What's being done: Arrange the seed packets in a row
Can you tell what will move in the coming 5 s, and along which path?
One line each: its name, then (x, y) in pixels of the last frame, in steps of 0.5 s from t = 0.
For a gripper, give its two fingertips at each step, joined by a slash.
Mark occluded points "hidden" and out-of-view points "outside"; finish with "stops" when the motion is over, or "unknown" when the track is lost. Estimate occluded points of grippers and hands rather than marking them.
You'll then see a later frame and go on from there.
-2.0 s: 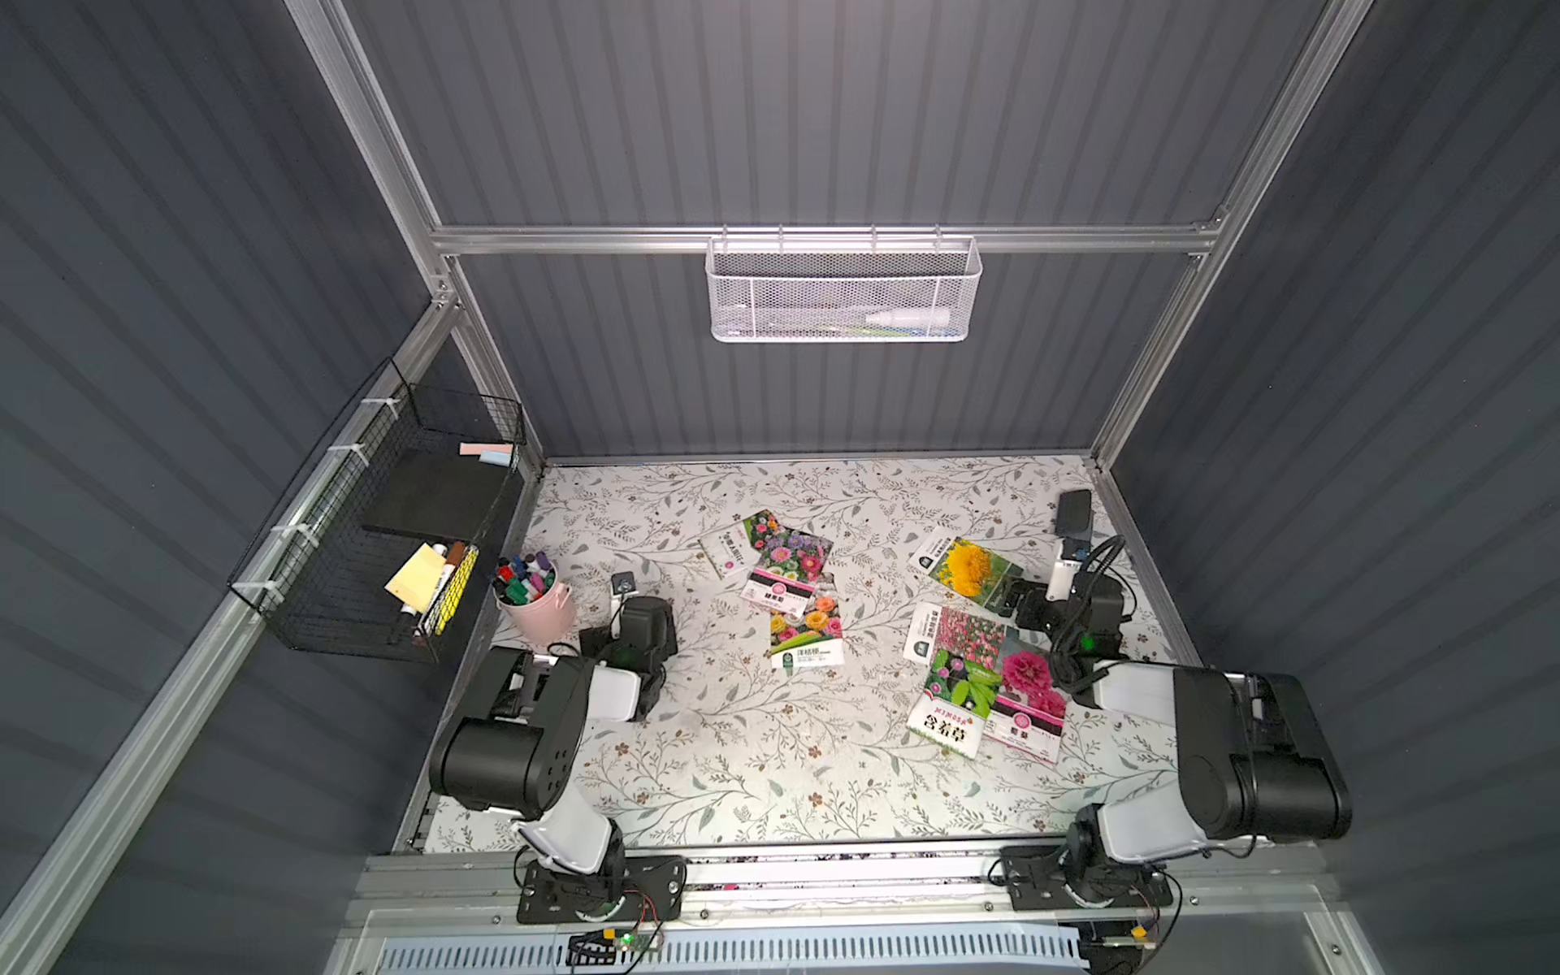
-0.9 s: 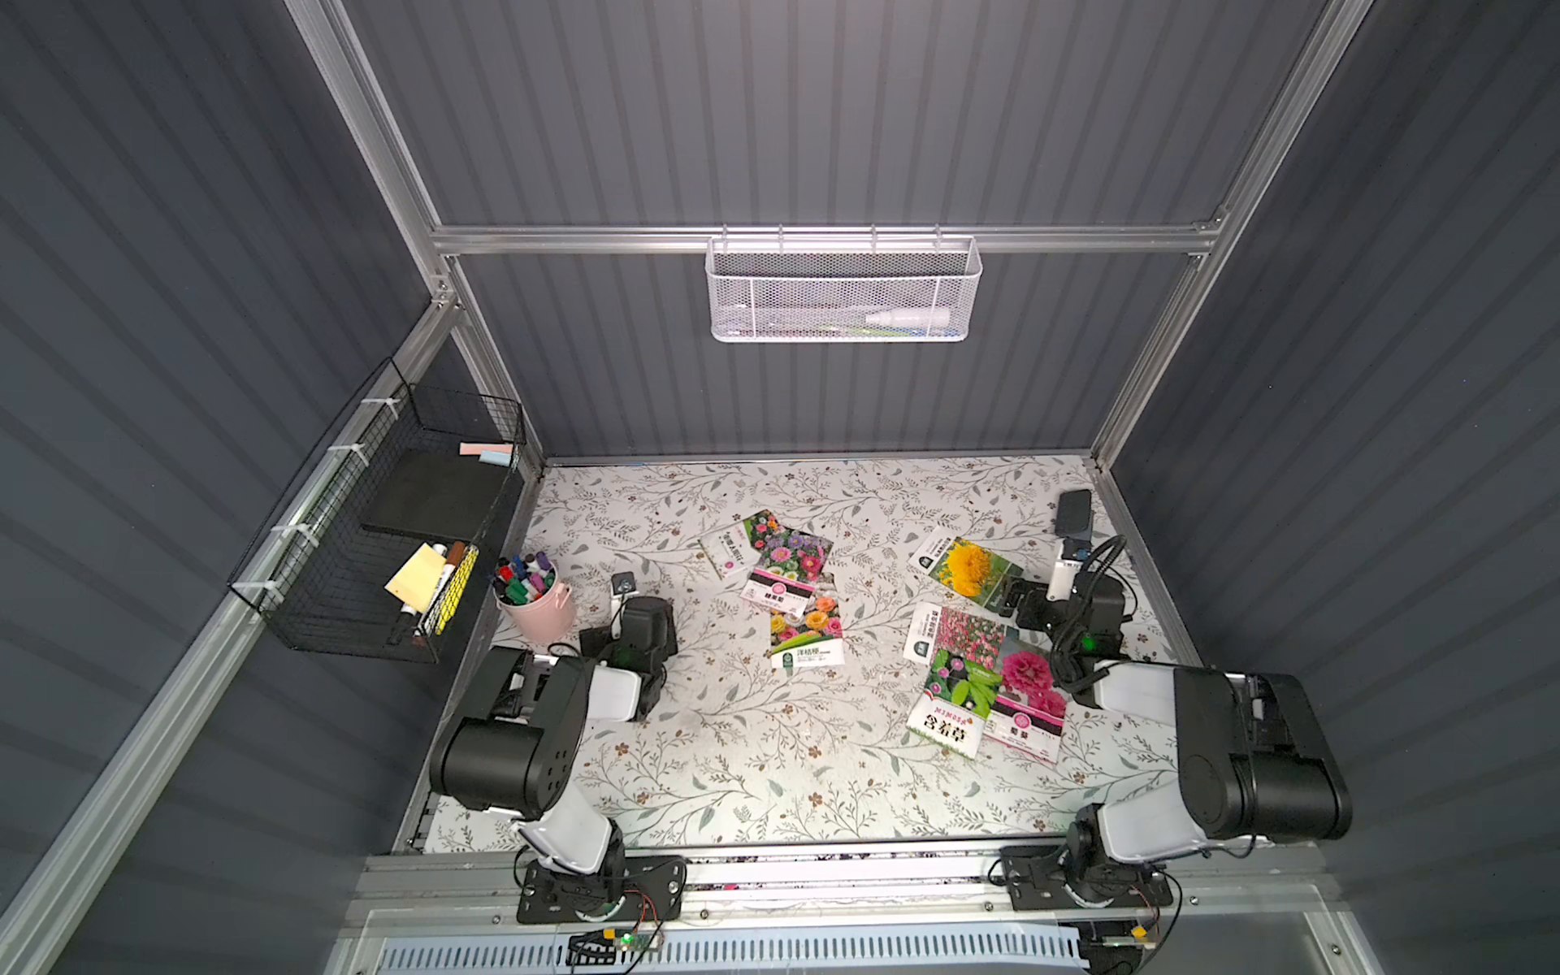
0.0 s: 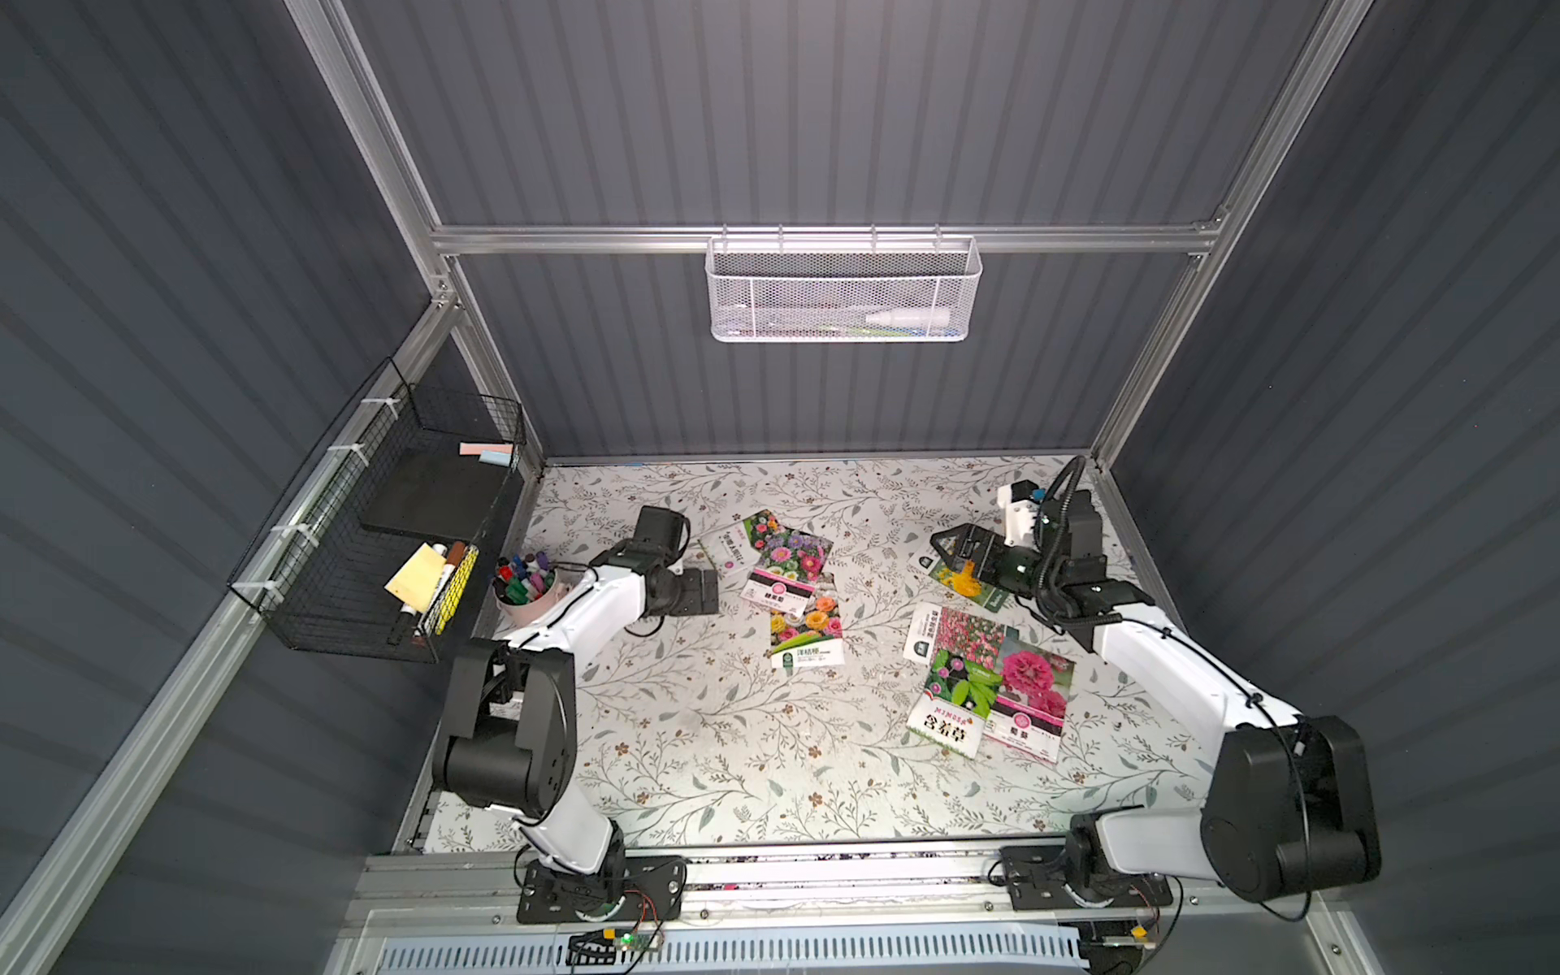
pink and purple aster seed packet: (787, 568) (787, 568) (787, 568) (790, 564) (794, 559) (795, 547) (784, 603) (709, 670) (661, 707) (633, 725) (629, 732)
robot's left gripper: (654, 603)/(712, 599) (705, 580)/(755, 565) (727, 575)/(774, 555) (745, 586)/(787, 561) (756, 584)/(794, 556) (751, 600)/(793, 574) (724, 572)/(776, 568) (680, 561)/(740, 561) (659, 566)/(722, 563) (653, 587)/(715, 582) (656, 592)/(718, 587)
robot's right gripper: (931, 539)/(970, 554) (829, 527)/(863, 546) (801, 533)/(833, 559) (791, 544)/(820, 569) (806, 562)/(812, 568) (807, 549)/(808, 550) (806, 594)/(807, 595) (716, 664)/(718, 664) (662, 711)/(663, 711) (647, 722)/(648, 723) (637, 730)/(673, 742)

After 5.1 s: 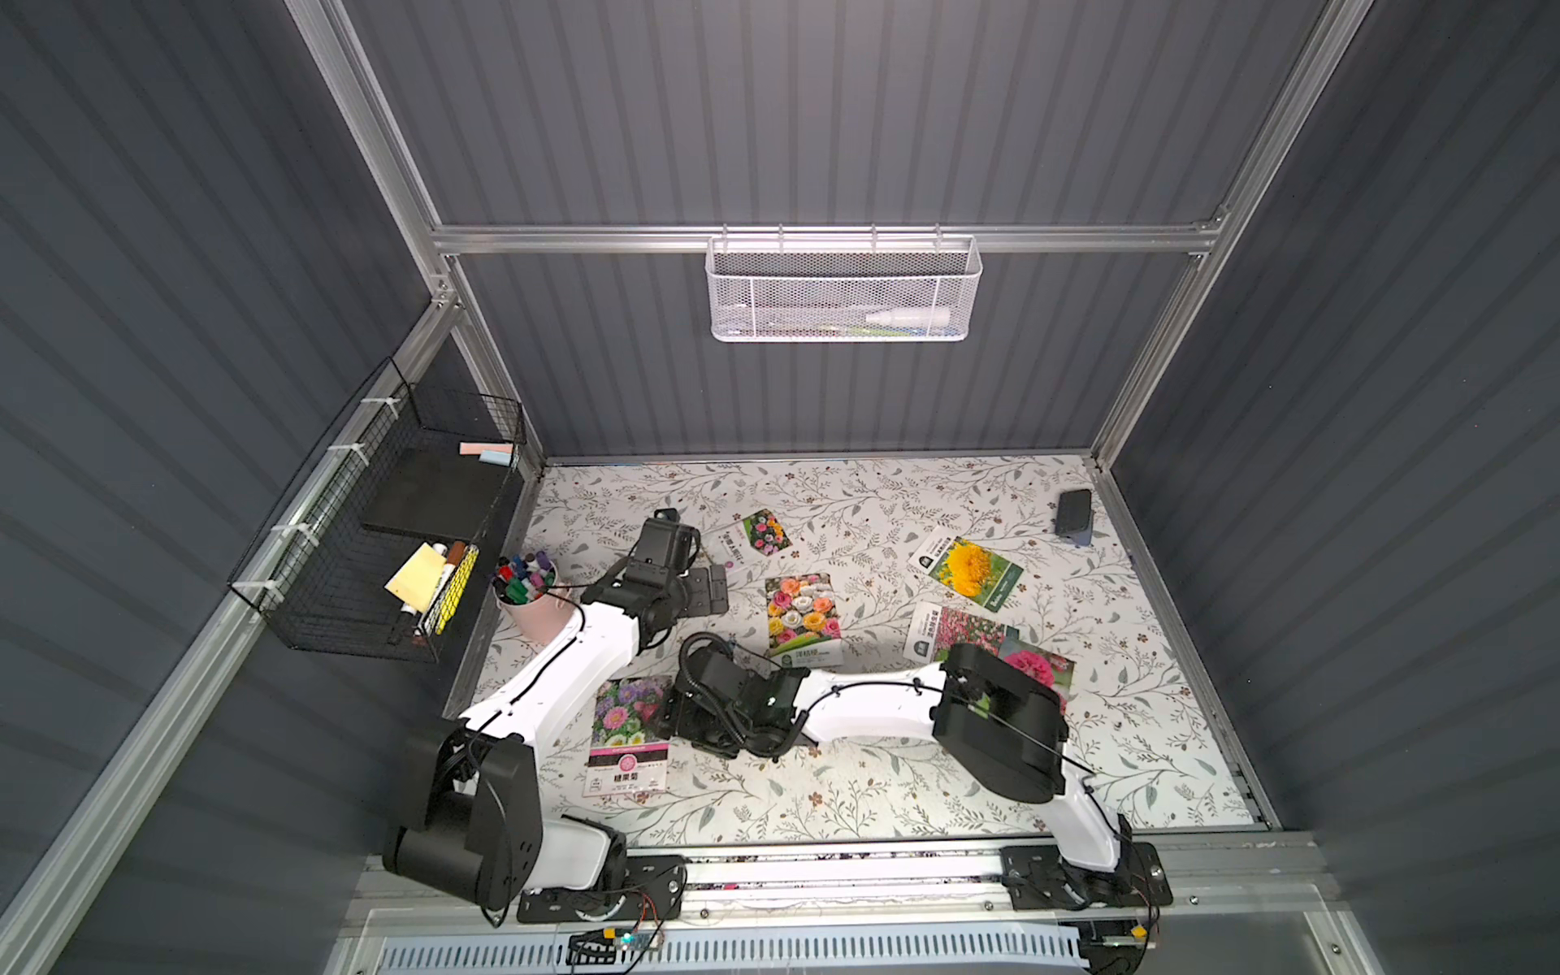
orange mixed-flower seed packet: (804, 622) (804, 622) (804, 622) (805, 623) (809, 628) (815, 628) (792, 650) (735, 705) (712, 718) (709, 726) (707, 731)
robot's left gripper: (659, 591)/(720, 586) (708, 594)/(761, 586) (738, 607)/(781, 583) (766, 612)/(804, 586) (783, 609)/(817, 580) (777, 618)/(815, 590) (735, 612)/(788, 597) (691, 584)/(751, 577) (674, 586)/(735, 579) stops
robot's right gripper: (645, 726)/(690, 740) (802, 628)/(848, 652) (820, 590)/(859, 619) (801, 588)/(832, 619) (809, 603)/(821, 620) (829, 609)/(830, 611) (804, 625)/(805, 625) (734, 689)/(735, 689) (718, 700)/(720, 701) (714, 704)/(716, 705) (706, 703)/(726, 710)

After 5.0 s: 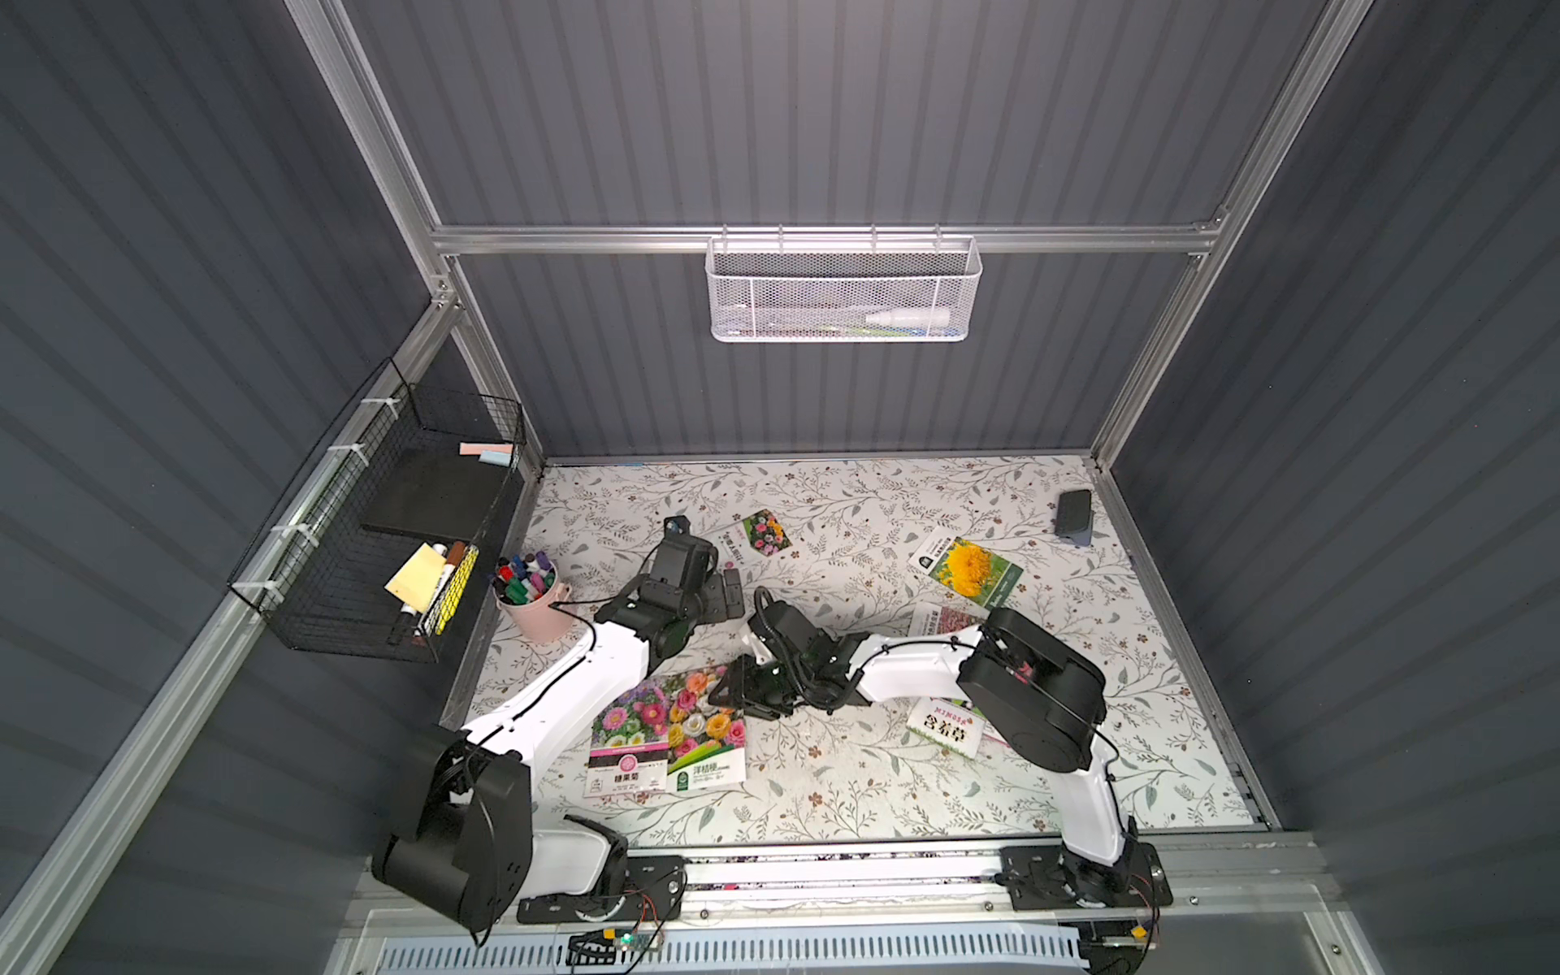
half-white seed packet with small colourful flowers: (743, 544) (743, 544) (743, 544) (743, 544) (743, 544) (756, 558) (781, 577) (793, 577) (802, 564) (814, 544) (823, 540)
robot's left gripper: (672, 593)/(733, 585) (673, 593)/(734, 586) (676, 576)/(734, 566) (691, 511)/(738, 496) (724, 514)/(760, 497) (731, 544)/(761, 518) (759, 575)/(787, 546) (776, 575)/(791, 557) (784, 564)/(786, 562) (799, 524)/(800, 523) (814, 524)/(815, 522)
robot's right gripper: (706, 703)/(726, 710) (699, 694)/(748, 706) (776, 646)/(828, 664) (798, 534)/(838, 562) (792, 548)/(830, 575) (774, 549)/(809, 580) (775, 559)/(800, 585) (784, 566)/(801, 586) (801, 569)/(820, 593) (839, 554)/(855, 584) (837, 536)/(840, 552)

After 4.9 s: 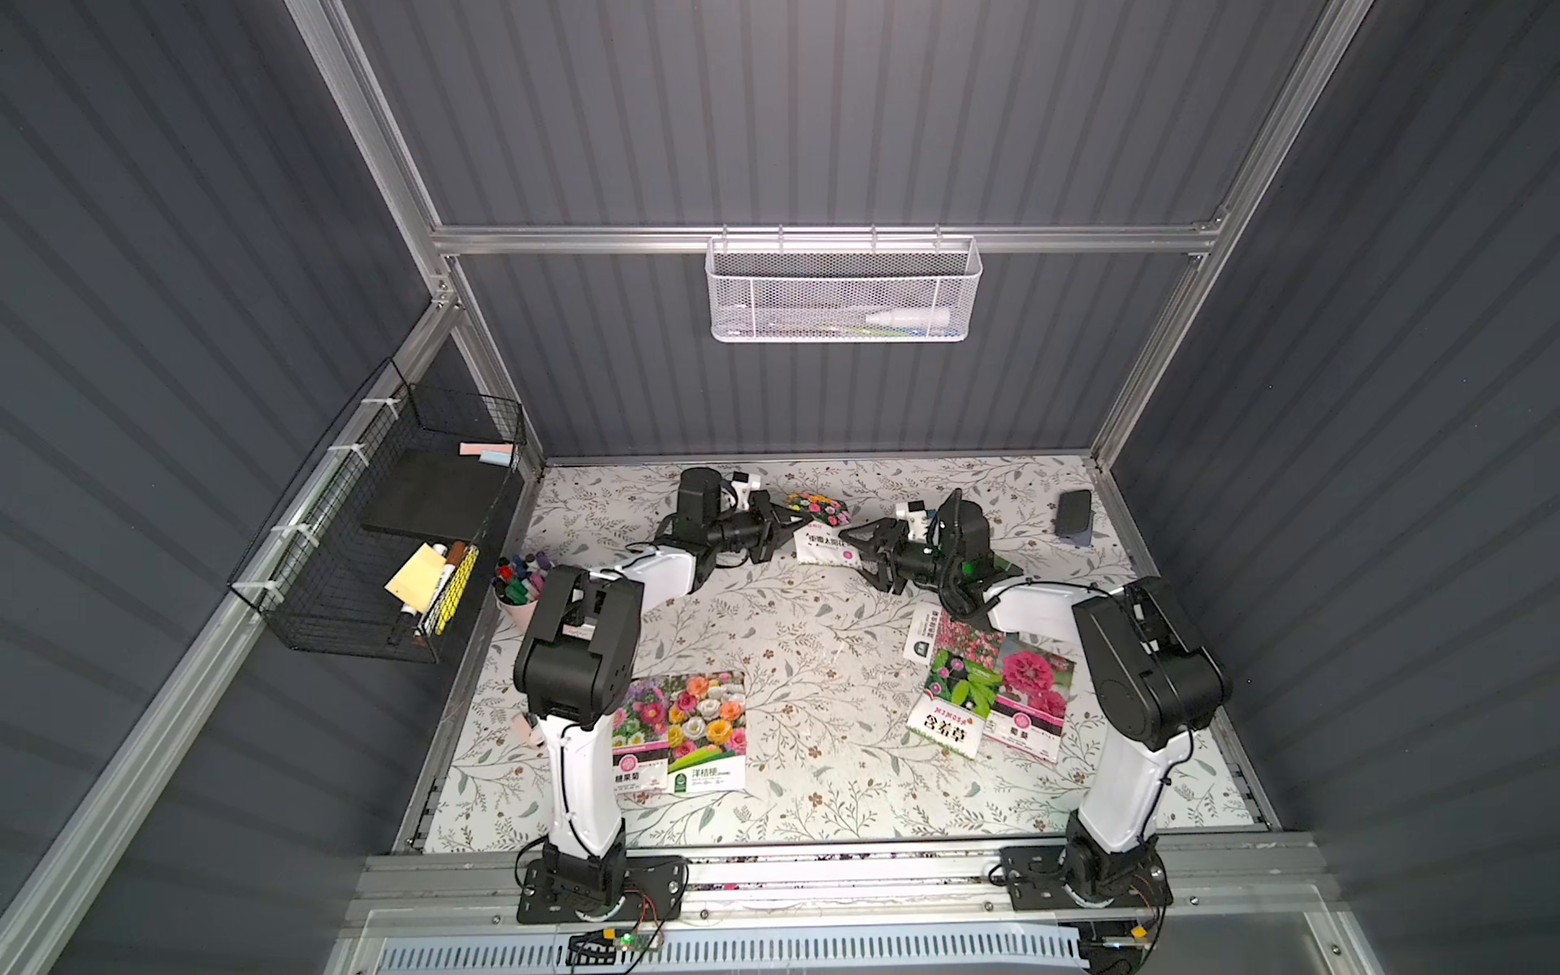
half-white seed packet with small colourful flowers: (824, 529) (820, 583) (817, 637) (812, 691) (803, 724) (786, 733) (776, 738) stops
robot's left gripper: (812, 520)/(812, 518) (809, 545)/(823, 504) (752, 550)/(794, 529) (716, 569)/(766, 552) (708, 565)/(759, 547) (706, 558)/(757, 540) (706, 556)/(757, 538) (708, 557)/(759, 539) (710, 558)/(760, 540) (737, 564)/(784, 548) (874, 632)/(919, 637)
robot's right gripper: (837, 535)/(843, 559) (838, 552)/(838, 554) (821, 655)/(822, 656) (813, 698)/(815, 699) (811, 734)/(813, 735) (789, 740)/(791, 740) (772, 734)/(808, 747) (779, 715)/(832, 734) (759, 690)/(808, 711) (807, 662)/(858, 683) (985, 674)/(1030, 717)

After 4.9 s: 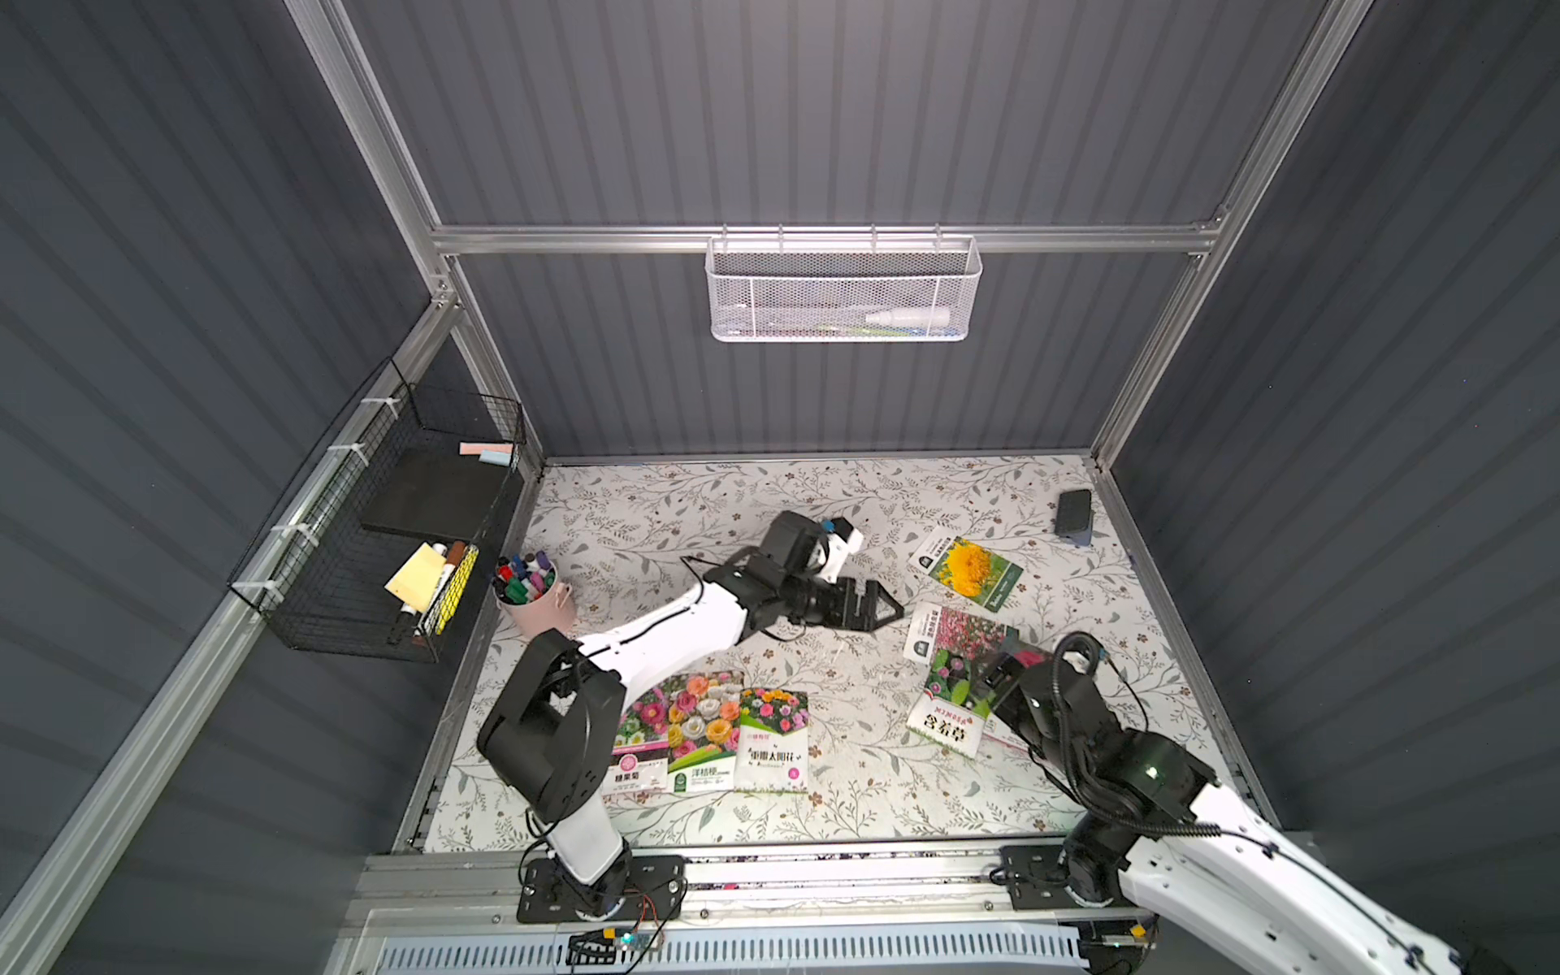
green-leaf mimosa seed packet: (953, 702) (958, 702) (964, 692) (975, 676) (972, 661) (947, 623) (931, 599) (919, 597) (912, 599) (910, 604) (905, 612)
robot's left gripper: (853, 610)/(899, 612) (905, 681)/(952, 688) (934, 682)/(973, 681) (955, 675)/(971, 672) (954, 665)/(956, 665) (929, 629)/(931, 629) (920, 607)/(922, 606) (916, 606)/(918, 605) (905, 615)/(910, 613) (901, 619)/(903, 618) (891, 628)/(899, 626)
robot's right gripper: (972, 661)/(1017, 701) (971, 701)/(1009, 747) (965, 698)/(982, 723) (979, 687)/(989, 703) (975, 672)/(991, 706) (953, 625)/(962, 663) (942, 597)/(946, 633) (932, 597)/(934, 622) (931, 599)/(933, 613) stops

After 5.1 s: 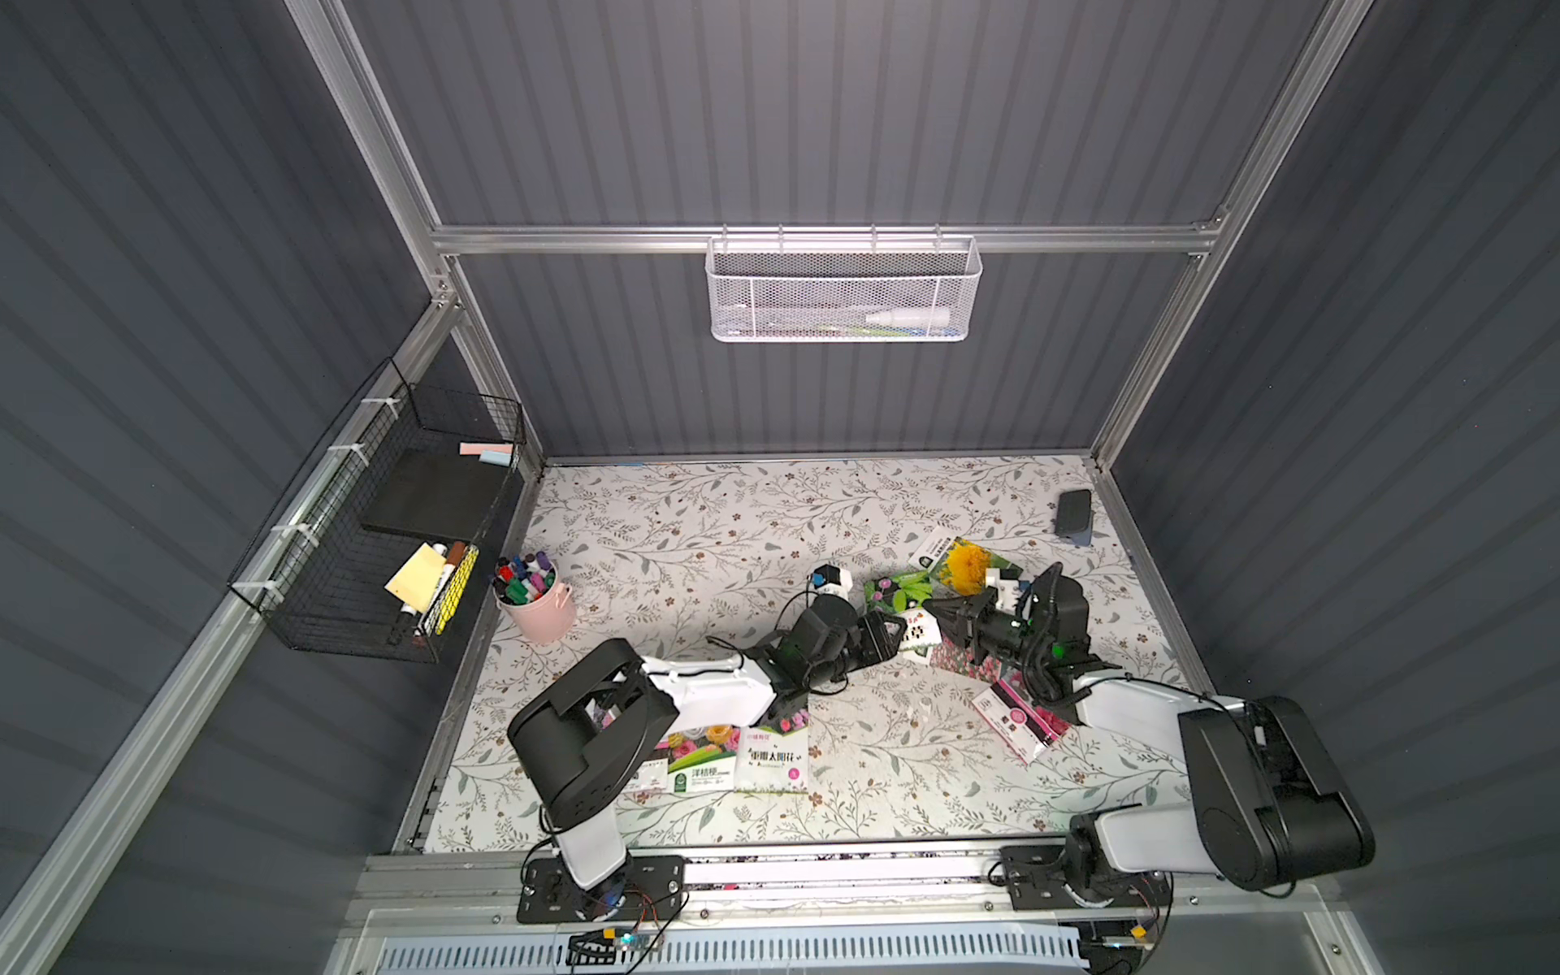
green-leaf mimosa seed packet: (904, 614) (879, 665) (870, 716) (856, 733) (845, 729) stops
large magenta flower seed packet: (1036, 704) (1036, 704) (1036, 704) (1036, 704) (1036, 704) (1036, 704) (1036, 704) (1036, 704) (1028, 685) (1022, 670) (1017, 657)
robot's left gripper: (876, 632)/(902, 623) (812, 584)/(866, 574) (790, 596)/(846, 588) (783, 597)/(840, 590) (781, 602)/(838, 594) (782, 603)/(839, 595) (854, 602)/(906, 597) (976, 642)/(1025, 647) (982, 666)/(1029, 664) (995, 662)/(1029, 650) (994, 671)/(1031, 660)
robot's right gripper: (922, 605)/(922, 607) (894, 654)/(894, 656) (891, 708)/(892, 709) (877, 728)/(879, 728) (864, 722)/(875, 729) (860, 701)/(904, 728) (994, 646)/(1035, 693) (1035, 683)/(1069, 743) (1033, 668)/(1052, 724) (1014, 652)/(1021, 685) (1029, 668)/(1030, 672)

